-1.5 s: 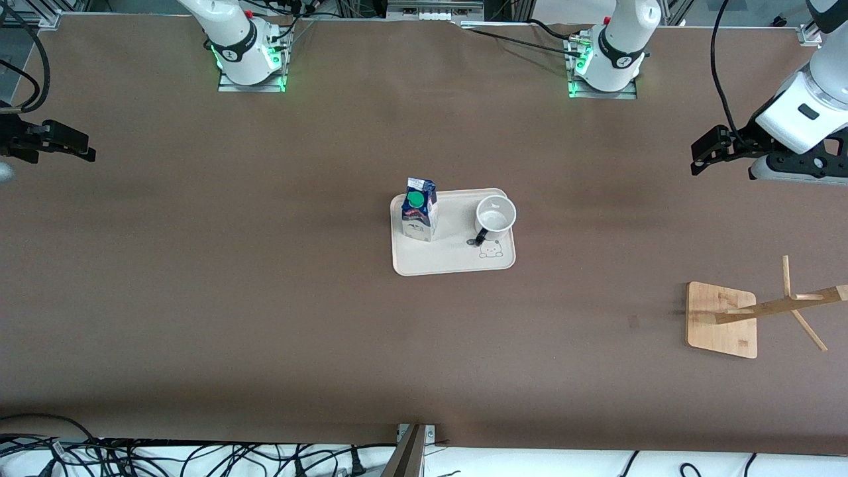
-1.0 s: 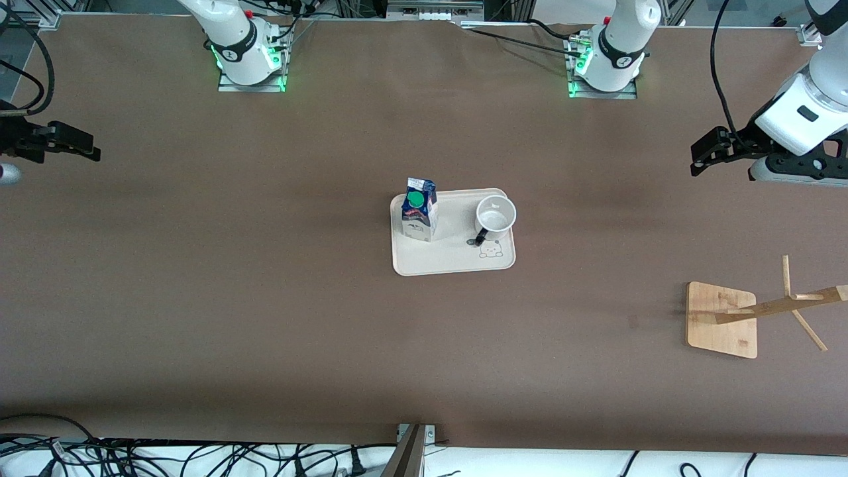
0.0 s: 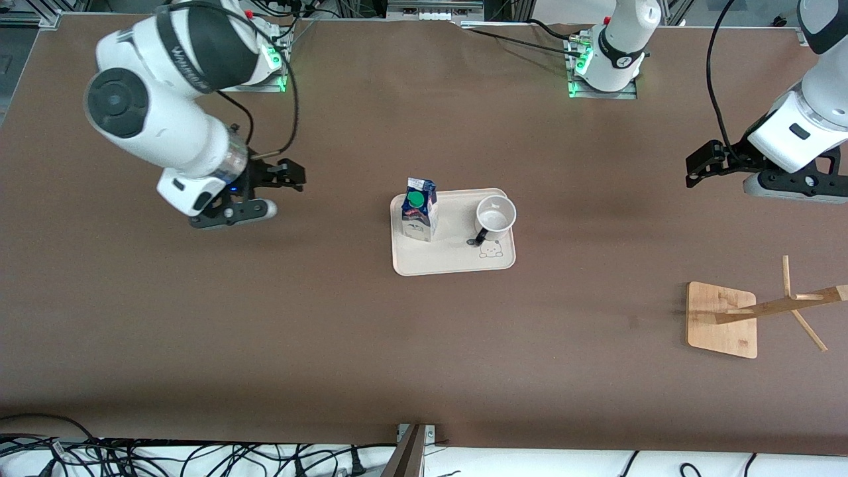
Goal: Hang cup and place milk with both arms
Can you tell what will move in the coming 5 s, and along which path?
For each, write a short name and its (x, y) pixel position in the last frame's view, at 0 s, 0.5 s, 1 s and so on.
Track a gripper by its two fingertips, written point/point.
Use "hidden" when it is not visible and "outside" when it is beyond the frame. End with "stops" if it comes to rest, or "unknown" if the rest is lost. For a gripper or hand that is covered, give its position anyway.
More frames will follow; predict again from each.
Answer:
blue and white milk carton: (419, 211) (419, 211) (419, 211) (419, 211) (419, 211) (419, 211) (419, 211) (419, 211) (420, 207) (405, 199) (313, 201)
robot's left gripper: (690, 183)/(743, 188) (687, 183)/(740, 188) (687, 183)/(740, 188) (687, 184)/(740, 189) (688, 184)/(740, 189) (691, 188)/(743, 192) (706, 192)/(759, 195) (708, 190)/(761, 193) (713, 188)/(767, 192) (708, 190)/(761, 195) (684, 194)/(736, 201)
robot's right gripper: (253, 196)/(297, 188) (334, 186)/(378, 182) (386, 200)/(428, 200) (381, 208)/(421, 213) (390, 204)/(429, 210) (400, 198)/(438, 203) (398, 197)/(436, 202) (398, 196)/(435, 201) (417, 193)/(432, 196) (410, 183)/(425, 187) (305, 176)/(324, 180)

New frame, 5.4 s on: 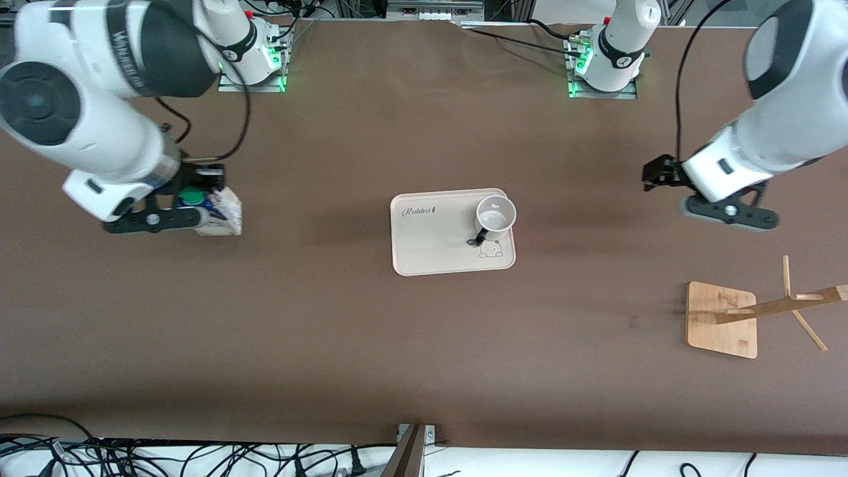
blue and white milk carton: (212, 211) (157, 215) (170, 227) (185, 239) stops
white smiley mug with black handle: (494, 217) (494, 217) (494, 217) (494, 217) (494, 217) (494, 217) (549, 230) (610, 243) (710, 238) (754, 239) (750, 256)
robot's left gripper: (649, 187)/(698, 198) (551, 190)/(589, 207) (493, 191)/(527, 209) (468, 183)/(499, 199) (470, 190)/(501, 207) (477, 196)/(494, 205) (498, 205)/(501, 206) (591, 226)/(595, 226) (705, 211)/(709, 212) (746, 214)/(749, 215) (741, 229)/(745, 230)
robot's right gripper: (191, 190)/(212, 188) (130, 205)/(147, 202) (145, 221)/(161, 219) (163, 230)/(178, 228) (171, 230)/(187, 228) (157, 229)/(193, 225) (108, 202)/(149, 193) (63, 190)/(111, 182) (58, 185)/(111, 176) (18, 169)/(76, 164) (24, 163)/(81, 159)

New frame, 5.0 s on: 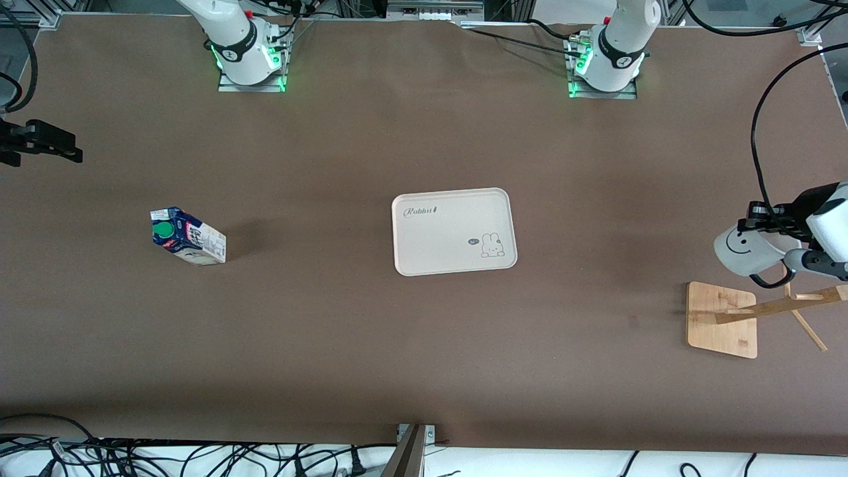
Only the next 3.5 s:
white smiley mug with black handle: (749, 253) (767, 279) (778, 281) (783, 308) (778, 302) stops
robot's left gripper: (741, 227)/(744, 227) (757, 251)/(761, 252) (772, 254)/(776, 256) (780, 253)/(796, 258) (755, 241)/(800, 259) (740, 213)/(788, 232) (702, 184)/(754, 197) (713, 182)/(764, 182)
robot's right gripper: (22, 161)/(79, 158) (45, 166)/(101, 164) (29, 167)/(83, 169) (29, 174)/(84, 176) (36, 174)/(89, 175) (45, 173)/(96, 173) (40, 172)/(92, 172) (38, 171)/(91, 172)

